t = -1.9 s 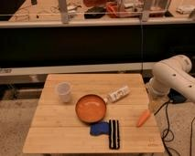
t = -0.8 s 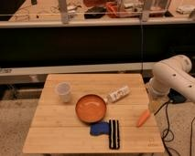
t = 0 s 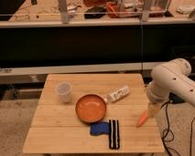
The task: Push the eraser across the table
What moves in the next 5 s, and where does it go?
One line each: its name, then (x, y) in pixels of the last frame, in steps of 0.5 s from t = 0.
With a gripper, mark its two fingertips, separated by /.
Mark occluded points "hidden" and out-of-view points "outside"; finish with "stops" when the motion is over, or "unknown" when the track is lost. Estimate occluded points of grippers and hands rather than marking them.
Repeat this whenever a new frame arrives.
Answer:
robot's right gripper: (149, 118)/(144, 95) (147, 121)/(142, 98) (145, 125)/(140, 102) (142, 130)/(137, 106) (139, 136)/(134, 112) (138, 141)/(132, 117) (135, 142)/(132, 126) (132, 138)/(132, 135) (120, 136)/(120, 135) (113, 134)/(112, 133) (114, 132)/(113, 131)

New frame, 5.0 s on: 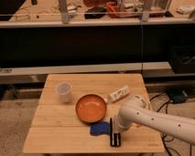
robot's right gripper: (114, 132)/(113, 131) (113, 131)/(113, 130) (113, 131)/(112, 130) (113, 131)/(112, 130) (112, 131)/(111, 129) (111, 130)/(111, 129) (111, 130)/(111, 129) stops

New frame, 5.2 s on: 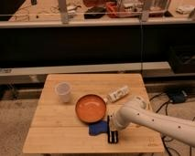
black and white striped eraser: (113, 129) (112, 129) (113, 128) (113, 128) (113, 127) (113, 127) (113, 126) stops
robot's right gripper: (110, 129)/(110, 128) (110, 129)/(110, 127) (111, 128)/(110, 127) (111, 128)/(111, 126) (111, 127)/(111, 126) (111, 127)/(111, 125) (112, 126)/(111, 124) (112, 126)/(111, 124) (112, 126)/(111, 124) (112, 126)/(111, 124) (113, 125)/(113, 123)

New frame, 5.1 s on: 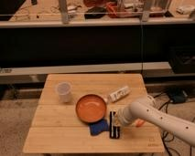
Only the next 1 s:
black and white striped eraser: (115, 125) (117, 125) (119, 124)
robot's right gripper: (113, 125)/(113, 123) (117, 124)/(116, 123) (119, 123)/(119, 122)

